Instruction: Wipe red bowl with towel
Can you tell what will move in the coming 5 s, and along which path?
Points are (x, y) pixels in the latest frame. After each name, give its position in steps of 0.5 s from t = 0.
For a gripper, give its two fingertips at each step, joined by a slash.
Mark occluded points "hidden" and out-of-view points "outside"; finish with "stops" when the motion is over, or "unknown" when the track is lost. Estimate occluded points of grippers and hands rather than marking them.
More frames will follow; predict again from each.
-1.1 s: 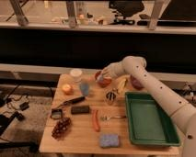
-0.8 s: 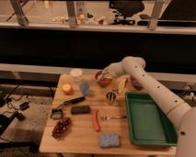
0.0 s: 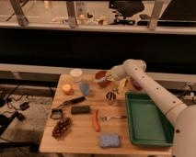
robot's right gripper: (106, 78)/(105, 74) (108, 79)/(107, 74) (105, 76)/(104, 71) (99, 73)/(98, 69) (96, 74)/(95, 70) (100, 77)/(98, 73) (106, 78)/(105, 73) (105, 74)/(104, 70) (99, 74)/(97, 70) (98, 76)/(96, 72) (102, 79)/(100, 74)

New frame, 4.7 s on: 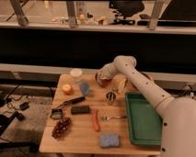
small blue-gray towel: (100, 80) (102, 82) (102, 79) (102, 76) (98, 76) (100, 80) (99, 78) (99, 76) (99, 74) (100, 76) (102, 78)
robot's right gripper: (99, 77)/(97, 73) (104, 79)/(102, 74) (109, 77)/(108, 72) (103, 74)/(102, 69) (96, 74)/(94, 70) (99, 76)/(97, 72) (104, 75)/(103, 71) (100, 72)/(99, 67) (102, 71)/(100, 66) (103, 76)/(99, 62) (103, 77)/(99, 60)

